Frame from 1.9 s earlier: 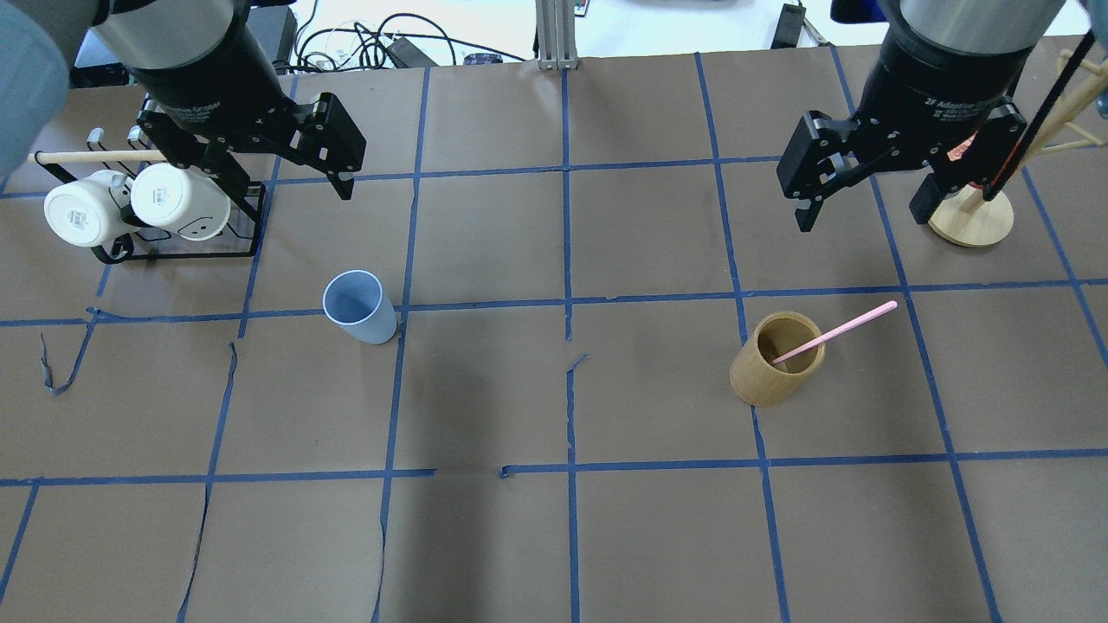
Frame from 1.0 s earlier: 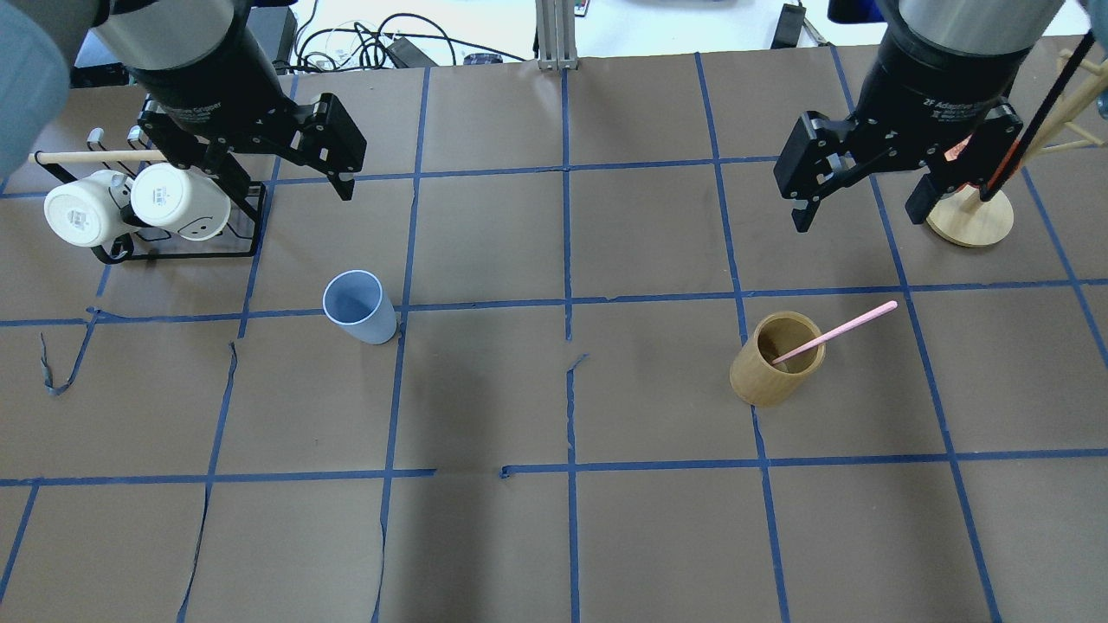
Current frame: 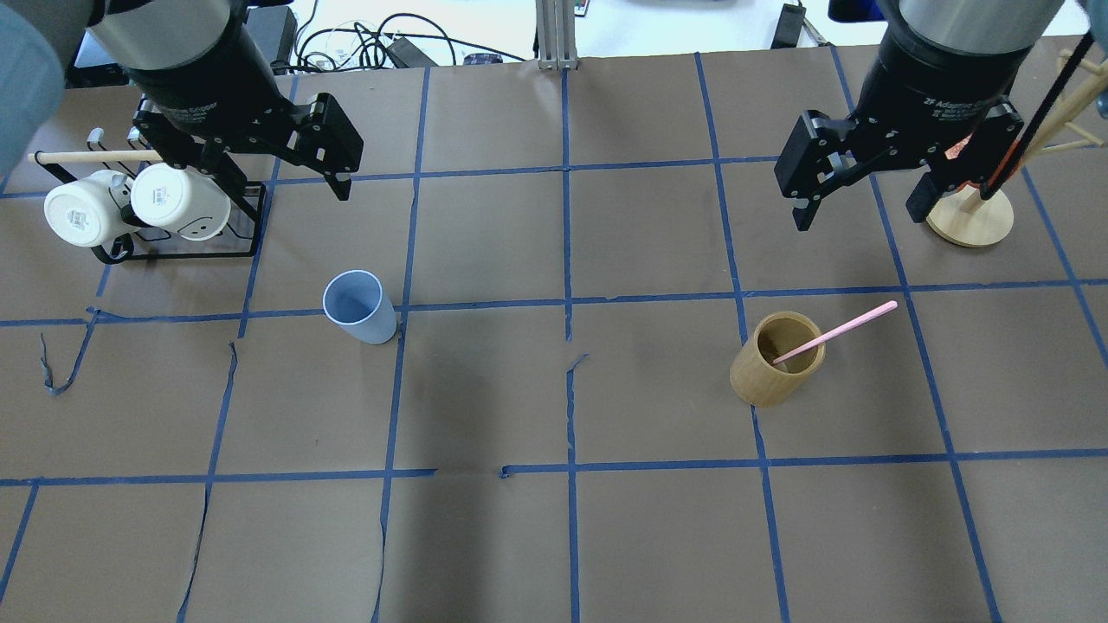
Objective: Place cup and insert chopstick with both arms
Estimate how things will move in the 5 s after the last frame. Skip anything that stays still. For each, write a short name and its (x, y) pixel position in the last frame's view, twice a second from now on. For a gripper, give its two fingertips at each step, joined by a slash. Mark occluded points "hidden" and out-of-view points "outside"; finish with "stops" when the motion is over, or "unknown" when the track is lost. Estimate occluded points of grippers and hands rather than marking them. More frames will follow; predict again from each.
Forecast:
light blue cup: (360, 306) (360, 306) (360, 306) (360, 306) (360, 306) (360, 306) (360, 306) (355, 308) (352, 292) (408, 281) (499, 272)
robot's left gripper: (237, 191)/(335, 192) (237, 191)/(335, 191) (238, 190)/(336, 190) (254, 179)/(346, 180) (303, 223)/(381, 226) (329, 273)/(396, 281) (336, 303)/(394, 309) (363, 310)/(372, 310) (368, 286)/(371, 286) (433, 263)/(436, 261) (534, 242)/(535, 239)
robot's right gripper: (803, 221)/(909, 215) (802, 219)/(907, 213) (803, 217)/(908, 212) (803, 217)/(908, 211) (805, 218)/(910, 211) (807, 217)/(913, 211) (809, 206)/(913, 201) (842, 201)/(946, 198) (840, 209)/(936, 217) (859, 229)/(948, 247) (867, 250)/(954, 275)

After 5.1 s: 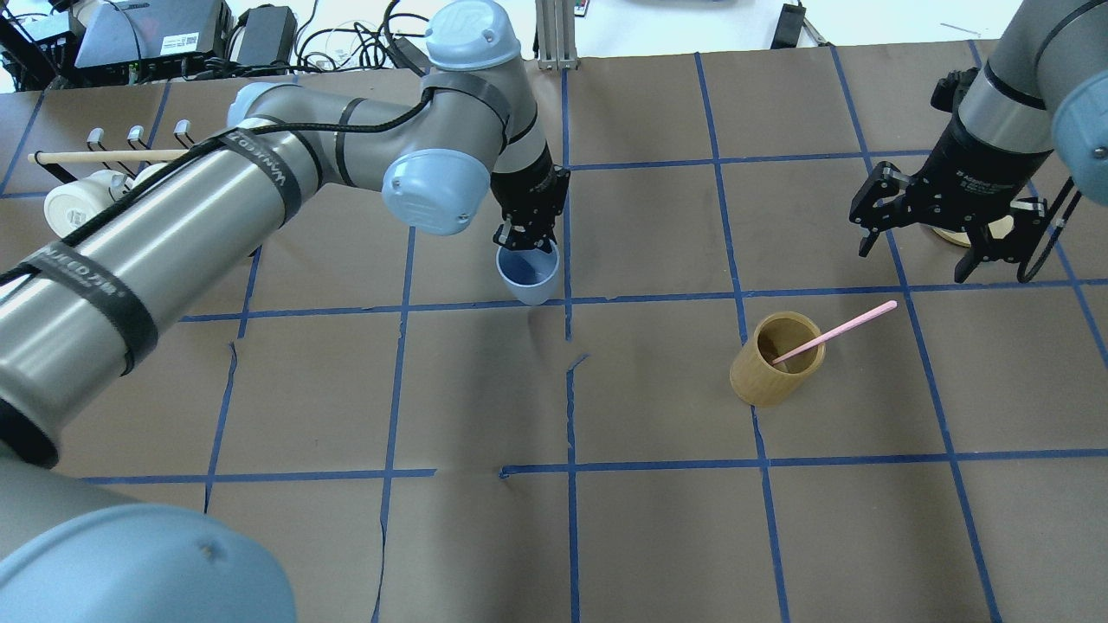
light blue cup: (528, 270) (562, 261) (568, 258) stops
pink chopstick: (826, 336) (826, 336) (826, 336) (826, 336) (828, 337) (830, 339) (842, 344) (847, 335) (844, 316) (849, 293) (857, 267)
tan wooden cup: (776, 358) (776, 358) (776, 358) (776, 358) (778, 361) (782, 366) (811, 397) (823, 410) (815, 405) (811, 407) (811, 415)
robot's left gripper: (550, 241)/(552, 239) (570, 232)/(572, 230) (571, 234)/(574, 227) (549, 226)/(579, 189) (487, 214)/(552, 184) (396, 207)/(480, 211) (287, 186)/(376, 194) (243, 192)/(335, 197) stops
robot's right gripper: (860, 250)/(945, 276) (836, 265)/(916, 293) (836, 283)/(912, 309) (848, 297)/(892, 312) (854, 300)/(892, 313) (862, 302)/(883, 310) (870, 291)/(878, 294) (871, 273)/(879, 276) (868, 251)/(876, 254) (877, 224)/(885, 226) (895, 181)/(903, 184)

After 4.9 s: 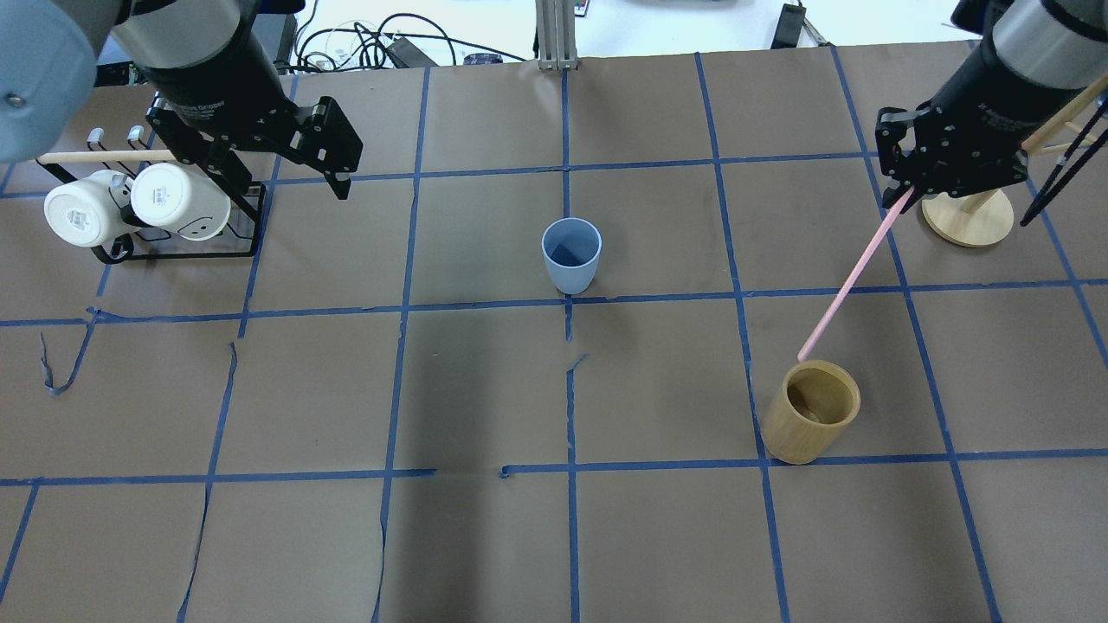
pink chopstick: (855, 273) (844, 237) (743, 145) (653, 140) (590, 145) (575, 173) (566, 203) (557, 211) stops
robot's right gripper: (893, 191)/(902, 193) (878, 136)/(887, 138) (759, 70)/(768, 71) (623, 61)/(632, 61) (585, 85)/(593, 84) (567, 111)/(576, 110) (551, 113)/(595, 107) (598, 117)/(686, 109) (747, 181)/(846, 182) (784, 192)/(885, 196) (789, 189)/(891, 194)

